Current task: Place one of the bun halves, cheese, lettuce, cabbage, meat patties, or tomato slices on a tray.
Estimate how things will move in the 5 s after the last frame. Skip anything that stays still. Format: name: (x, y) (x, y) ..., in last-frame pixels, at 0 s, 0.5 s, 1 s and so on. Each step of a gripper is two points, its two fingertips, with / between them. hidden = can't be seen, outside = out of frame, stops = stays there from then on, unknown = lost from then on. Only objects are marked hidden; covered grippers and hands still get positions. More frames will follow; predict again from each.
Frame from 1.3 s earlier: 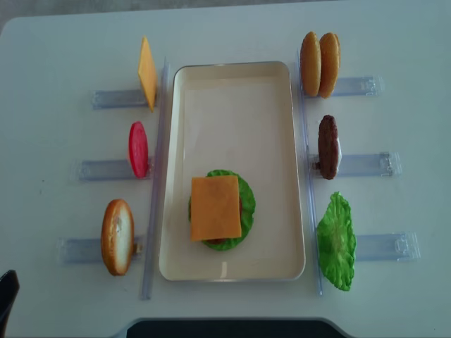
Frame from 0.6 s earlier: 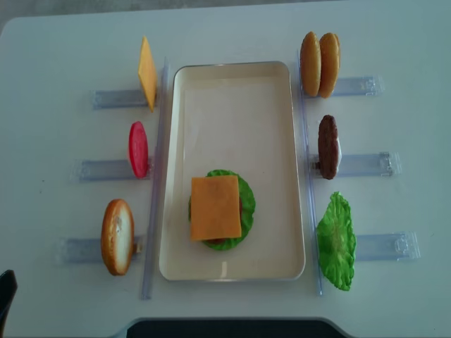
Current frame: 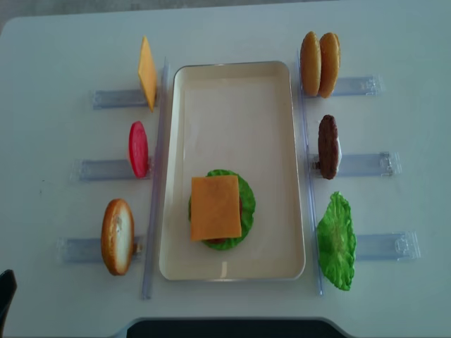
right gripper: outside outside outside (313, 31)/(337, 25) (307, 37)/(332, 32) (301, 43)/(327, 41) (295, 49)/(322, 49) (296, 50)/(324, 49) (297, 51)/(325, 48) (298, 52)/(327, 48) (296, 55)/(325, 52)

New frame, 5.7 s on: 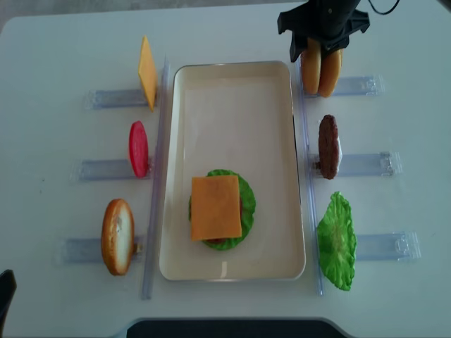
sesame top bun: (311, 62) (312, 63) (314, 60) (327, 29) (340, 0) (368, 46) (427, 149) (399, 191) (316, 244) (277, 220) (256, 204)
right gripper: (293, 61)/(323, 57) (298, 67)/(324, 63) (304, 67)/(326, 63) (315, 33)/(339, 29) (327, 2)/(353, 0) (355, 47)/(378, 45) (412, 149)/(431, 146) (386, 193)/(399, 190) (311, 248)/(319, 242) (275, 219)/(281, 216) (256, 199)/(263, 198)

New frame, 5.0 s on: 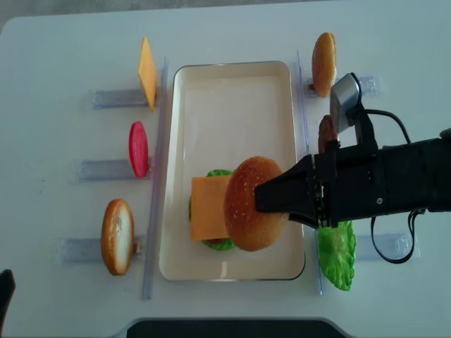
sesame top bun: (256, 204) (232, 221) (226, 206) (213, 206) (214, 203) (216, 202) (216, 204) (217, 201) (222, 198) stops
right gripper: (256, 199)/(263, 198) (229, 216)/(237, 214) (222, 200)/(230, 199) (207, 201)/(215, 200) (208, 199)/(218, 198) (209, 197)/(221, 197) (207, 197)/(222, 198) (209, 195)/(224, 198) (216, 197)/(232, 198) (219, 193)/(236, 195) (221, 188)/(239, 191)

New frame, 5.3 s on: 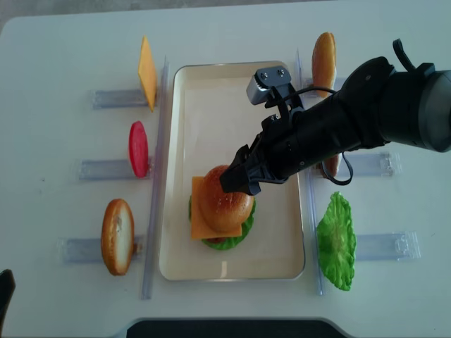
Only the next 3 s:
right gripper: (222, 184)/(240, 188) (235, 170)/(253, 175) (243, 161)/(261, 167) outside outside outside outside

